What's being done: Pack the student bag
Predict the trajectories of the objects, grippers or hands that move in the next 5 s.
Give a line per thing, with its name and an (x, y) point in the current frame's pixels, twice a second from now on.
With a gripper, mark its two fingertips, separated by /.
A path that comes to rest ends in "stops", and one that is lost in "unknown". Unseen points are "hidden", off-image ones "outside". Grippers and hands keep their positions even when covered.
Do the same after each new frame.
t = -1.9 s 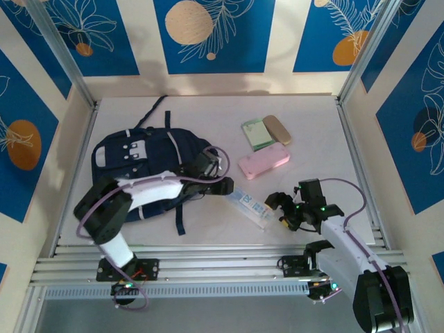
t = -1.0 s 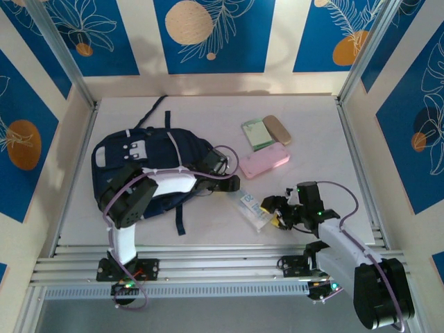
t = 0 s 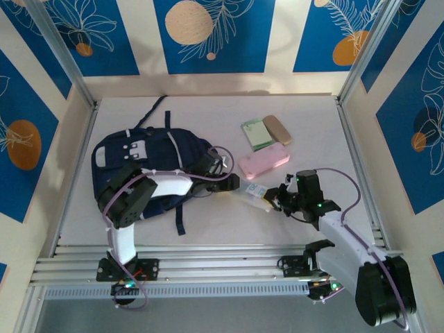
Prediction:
navy blue backpack: (153, 173) (153, 173) (153, 173) (153, 173) (163, 169) (179, 163) (182, 163) (181, 162) (178, 160) (171, 162) (156, 169)
clear plastic pen case with blue label: (255, 195) (261, 195) (263, 196) (263, 196) (258, 189) (250, 177) (222, 172) (203, 170) hidden hidden hidden
pink pencil case: (264, 160) (268, 159) (268, 159) (268, 159) (272, 160) (278, 161) stops
robot's left gripper: (229, 186)/(239, 184) (199, 159)/(213, 157) (172, 154)/(185, 150) (181, 151)/(184, 150) (181, 139)/(181, 139) (186, 130)/(186, 130) (187, 133)/(187, 133) (188, 132)/(188, 132) (183, 127)/(183, 127) (174, 126)/(174, 126) (155, 142)/(155, 142)
robot's right gripper: (264, 196)/(264, 196) (271, 197)/(272, 198) (272, 197)/(272, 198) (272, 199)/(272, 199) (272, 184)/(272, 185) (265, 177)/(266, 177) (238, 176)/(238, 177) (184, 165)/(185, 165) (171, 163)/(188, 170) (184, 157)/(201, 163) (222, 147)/(241, 154)

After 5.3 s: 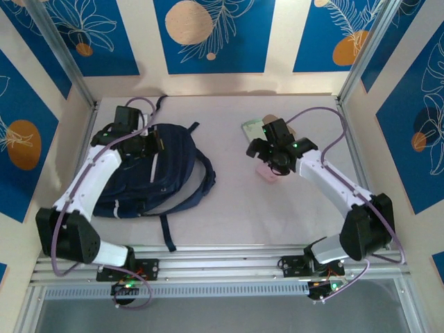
pink pencil case: (280, 161) (280, 161) (279, 161) (280, 162) (251, 150) (239, 151) (232, 154) (225, 157) (224, 156) (222, 155) (222, 152)
robot's left gripper: (160, 147)/(160, 147) (172, 156)/(186, 153) (168, 155)/(184, 153) (169, 154)/(185, 152) (174, 157)/(190, 154) (198, 150)/(209, 142) (204, 149)/(213, 141) (204, 148)/(214, 142) (216, 148)/(222, 144) (218, 145)/(222, 142) (210, 137)/(213, 132)
robot's right gripper: (253, 152)/(276, 163) (264, 161)/(284, 174) (262, 161)/(280, 175) (263, 165)/(280, 178) (242, 158)/(263, 165) (218, 176)/(238, 168) (221, 175)/(242, 167) (219, 178)/(239, 171) (215, 181)/(235, 172) (217, 177)/(239, 168) (242, 163)/(255, 174)

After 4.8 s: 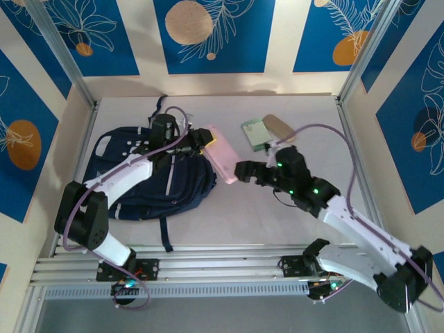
navy blue backpack: (148, 174) (148, 174) (148, 174) (148, 174) (148, 174) (148, 174) (148, 174) (160, 172) (181, 169) (202, 166) (210, 164)
pink pencil case: (221, 154) (223, 149) (224, 143) (229, 143) (247, 157) (253, 165) (256, 171) (253, 172) (246, 170) (239, 167) (236, 161)
robot's left gripper: (213, 142)/(216, 138) (210, 130)/(211, 125) (213, 133)/(215, 128) (214, 140)/(217, 128) (187, 140)/(201, 132) (168, 158)/(180, 155) (176, 164)/(183, 162) (183, 153)/(183, 153) (213, 129)/(213, 129) stops
robot's right gripper: (236, 167)/(257, 168) (237, 152)/(240, 171) (237, 145)/(236, 155) (241, 145)/(240, 151) (261, 156)/(261, 162) (269, 170)/(270, 175) (269, 174)/(270, 180) (272, 177)/(274, 182) (276, 167)/(279, 171) (257, 169)/(260, 172) (245, 157)/(249, 162)

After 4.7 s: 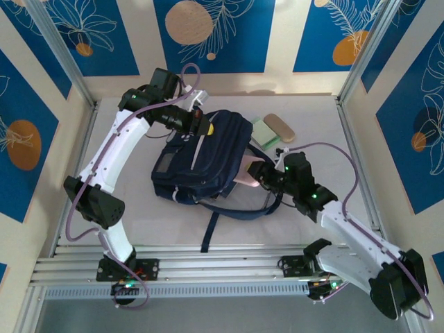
navy blue backpack: (210, 164) (210, 163) (209, 162) (209, 163) (205, 160) (197, 156) (176, 150) (170, 157) (169, 160) stops
pink pencil case: (236, 166) (236, 158) (237, 149) hidden hidden hidden hidden hidden hidden hidden hidden
green notepad: (262, 134) (262, 134) (262, 134) (262, 134) (262, 134) (262, 134) (262, 134) (262, 134) (262, 140) (268, 160) (274, 176)
robot's left gripper: (212, 131)/(212, 131) (211, 131)/(211, 131) (206, 129)/(206, 129) (207, 130)/(207, 130) (205, 127)/(205, 127) (190, 118)/(190, 118) (171, 116)/(171, 116) (181, 138)/(191, 140) (176, 140)/(190, 141) (196, 132)/(210, 133) (251, 146)/(263, 149)
robot's right gripper: (248, 167)/(252, 171) (245, 154)/(248, 159) (250, 151)/(253, 156) (233, 145)/(236, 151) (203, 130)/(209, 148) (226, 134)/(237, 151) (242, 119)/(262, 129) (257, 124)/(278, 132) (249, 130)/(267, 138) (254, 163)/(275, 170) (286, 164)/(298, 183)

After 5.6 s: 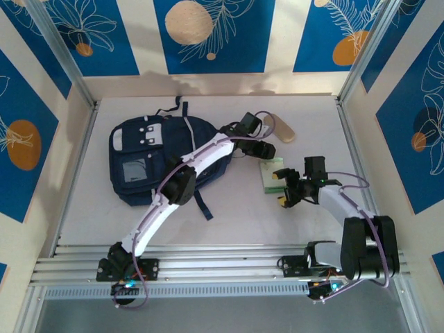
green notepad: (274, 176) (275, 175) (277, 172) (278, 168) (278, 167) (278, 163) (279, 164) (279, 169) (278, 172) stops
robot's left gripper: (263, 154)/(274, 156) (268, 159)/(277, 161) (268, 160)/(273, 161) (268, 159)/(273, 160) (267, 158)/(271, 159) (267, 159)/(271, 159) (272, 169)/(275, 168) (267, 169)/(274, 168) (266, 169)/(274, 169) (246, 144)/(258, 143) (187, 134)/(200, 129)
robot's right gripper: (274, 178)/(279, 196) (273, 177)/(277, 193) (282, 173)/(285, 186) (285, 164)/(288, 178) (283, 166)/(286, 180) (285, 154)/(287, 168) (280, 154)/(282, 167) (281, 159)/(284, 170) (283, 165)/(285, 172) (286, 172)/(288, 176) (283, 171)/(285, 175)

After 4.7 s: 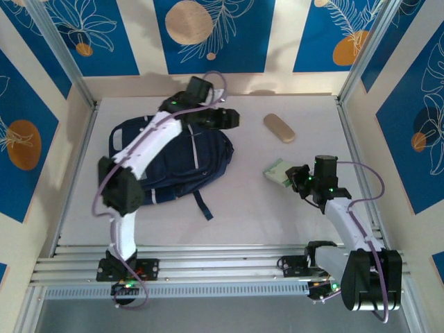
navy blue backpack: (169, 160) (169, 160) (169, 160) (171, 160) (173, 160) (201, 161) (206, 170) (203, 165) (197, 158) (191, 152) (187, 148)
green notepad: (282, 173) (278, 172) (277, 173) (276, 172) (274, 171) (265, 164) (242, 170) (219, 175) hidden hidden hidden
robot's left gripper: (225, 125)/(238, 123) (185, 140)/(198, 135) (196, 139)/(203, 137) (199, 144)/(204, 144) (205, 143)/(205, 143) (205, 135)/(205, 135) (203, 135)/(203, 135) (204, 132)/(204, 132) (199, 126)/(199, 126) (189, 119)/(189, 119) (178, 109)/(178, 109)
robot's right gripper: (287, 173)/(288, 176) (282, 172)/(284, 175) (281, 173)/(283, 176) (282, 172)/(284, 176) (279, 170)/(282, 173) (273, 164)/(275, 166) (243, 169)/(245, 170) (214, 168)/(216, 169) (184, 156)/(199, 162) (212, 152)/(228, 157) (258, 114)/(279, 123)

